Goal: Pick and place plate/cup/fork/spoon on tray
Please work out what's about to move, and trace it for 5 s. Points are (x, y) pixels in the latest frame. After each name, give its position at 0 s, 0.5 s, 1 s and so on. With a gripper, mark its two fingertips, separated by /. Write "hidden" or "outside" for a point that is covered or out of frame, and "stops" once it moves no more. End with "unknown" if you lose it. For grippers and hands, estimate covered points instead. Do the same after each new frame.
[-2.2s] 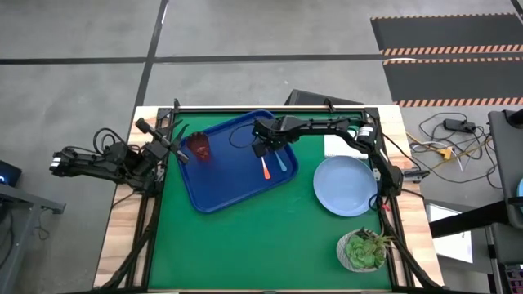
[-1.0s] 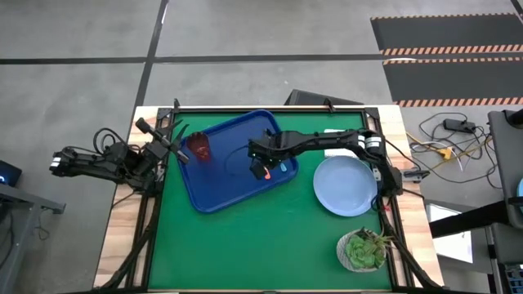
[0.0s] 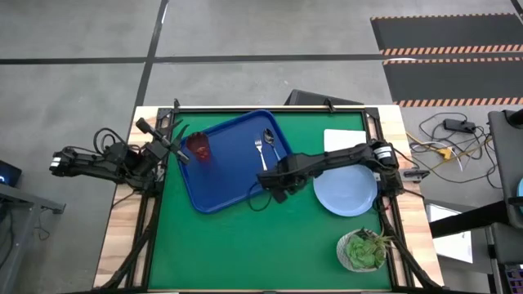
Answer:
light blue plate: (346, 186) (346, 186) (346, 186) (346, 186) (343, 181) (338, 170) (299, 158) (258, 158) (240, 165) (236, 170) (236, 172)
robot's right gripper: (293, 187)/(296, 185) (304, 191)/(309, 187) (309, 195)/(315, 191) (311, 196)/(314, 194) (312, 198)/(312, 198) (316, 191)/(316, 191) (294, 177)/(294, 177) (253, 183)/(253, 183) (252, 193)/(252, 193) stops

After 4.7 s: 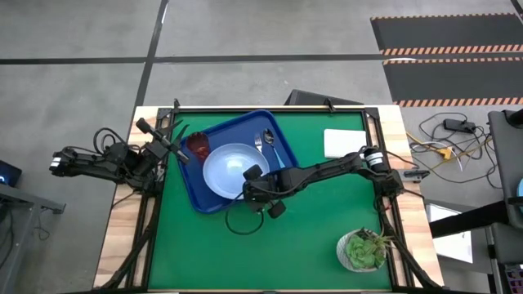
light blue plate: (236, 171) (236, 172) (236, 175) (235, 172) (233, 169) (233, 169) (232, 169) (229, 167) (228, 166) stops
robot's right gripper: (253, 194)/(253, 194) (253, 194)/(253, 194) (251, 197)/(251, 197) (249, 196)/(248, 195) (245, 197)/(242, 192) (248, 193)/(246, 189) (260, 189)/(260, 189) (250, 183)/(250, 183) (250, 180)/(250, 180) (246, 183)/(246, 183) (222, 171)/(222, 171)

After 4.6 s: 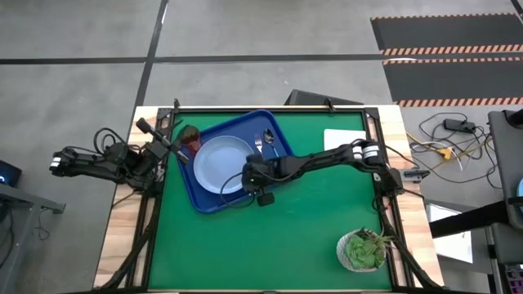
robot's right gripper: (246, 182)/(246, 182) (219, 172)/(219, 172) (227, 185)/(227, 185) (224, 184)/(224, 184) (226, 192)/(226, 192) (234, 179)/(234, 179) (259, 172)/(259, 172) (256, 168)/(256, 168) (257, 170)/(257, 170) stops

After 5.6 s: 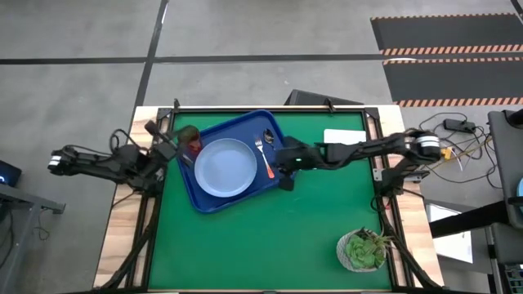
robot's left gripper: (191, 125)/(194, 128) (217, 173)/(217, 177) (211, 185)/(210, 188) (200, 184)/(200, 185) stops
robot's right gripper: (268, 165)/(268, 165) (290, 157)/(290, 157) (310, 157)/(310, 157) (326, 158)/(326, 158) (337, 158)/(337, 158) (331, 165)/(331, 165) (326, 171)/(326, 171) stops

